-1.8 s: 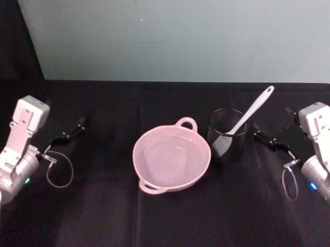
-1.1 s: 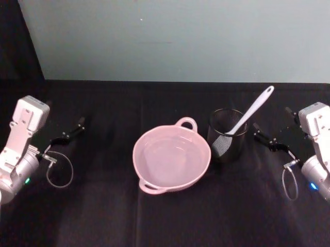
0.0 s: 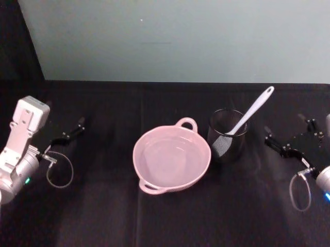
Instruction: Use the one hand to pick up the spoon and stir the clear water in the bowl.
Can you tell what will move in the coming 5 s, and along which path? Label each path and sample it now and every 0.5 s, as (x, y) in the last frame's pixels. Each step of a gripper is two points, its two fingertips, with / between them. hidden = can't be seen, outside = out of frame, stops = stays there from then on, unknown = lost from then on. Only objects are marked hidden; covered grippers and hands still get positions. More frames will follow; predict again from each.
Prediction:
white silicone spatula spoon: (241, 122) (241, 122) (241, 122) (241, 122) (242, 120) (242, 107) (240, 101) (238, 94) (227, 90) (183, 106) (159, 130)
robot's right gripper: (265, 130)/(297, 117) (252, 112)/(275, 113) (250, 92)/(267, 99) (256, 90)/(265, 94) (263, 89)/(266, 90) (254, 61)/(257, 60) (240, 46)/(243, 45) (239, 46)/(243, 44) (235, 46)/(239, 44) (172, 65)/(175, 62) (152, 99)/(155, 96)

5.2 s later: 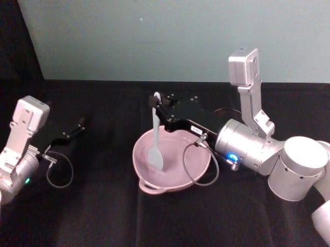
white silicone spatula spoon: (156, 135) (159, 122) (181, 117) (171, 132) (170, 132) (175, 121) (187, 121) (164, 138) (153, 127) (179, 117) (175, 117)
robot's right gripper: (151, 100)/(154, 98) (154, 86)/(157, 84) (179, 81)/(182, 79) (174, 97)/(178, 95) (147, 100)/(150, 97) (163, 83)/(167, 81) (185, 86)/(188, 84) (162, 103)/(165, 101) (146, 92)/(150, 90) (177, 81)/(181, 80) (173, 98)/(176, 96)

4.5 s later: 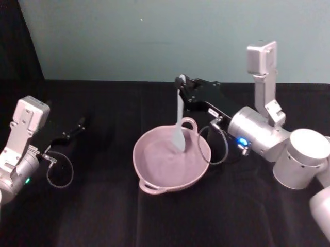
white silicone spatula spoon: (179, 117) (175, 117) (171, 118) (167, 119) (187, 121) (161, 140) (151, 130) (178, 119) (175, 132) (156, 138) (163, 126)
robot's right gripper: (177, 81)/(181, 80) (173, 98)/(176, 96) (145, 98)/(148, 96) (163, 83)/(167, 81) (184, 86)/(188, 84) (154, 106)/(158, 104) (142, 93)/(145, 91) (179, 81)/(182, 80) (175, 98)/(179, 96) (141, 104)/(144, 101) (157, 87)/(160, 85)

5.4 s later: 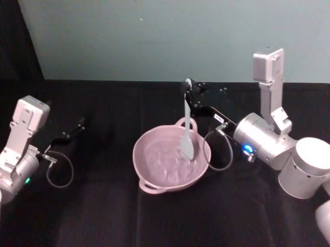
white silicone spatula spoon: (187, 122) (171, 140) (150, 137) (165, 123) (182, 126) (164, 135) (176, 110) (211, 84) (229, 86) (231, 102) (233, 114)
robot's right gripper: (183, 86)/(187, 84) (161, 105)/(164, 103) (137, 101)/(140, 99) (157, 85)/(161, 83) (180, 88)/(183, 86) (148, 102)/(152, 100) (162, 74)/(166, 72) (209, 35)/(213, 33) (228, 42)/(232, 41) (237, 62)/(240, 61) (247, 75)/(250, 75)

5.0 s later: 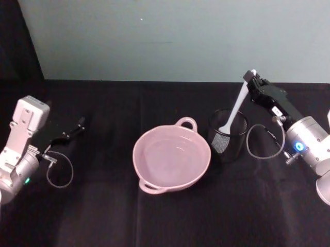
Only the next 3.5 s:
white silicone spatula spoon: (233, 114) (234, 117) (239, 120) stops
robot's right gripper: (247, 75)/(250, 75) (250, 79)/(253, 79) (252, 82)/(261, 84) (258, 94)/(277, 98) (278, 116)/(304, 114) (271, 146)/(298, 137) (255, 116)/(282, 104) (260, 121)/(288, 109)

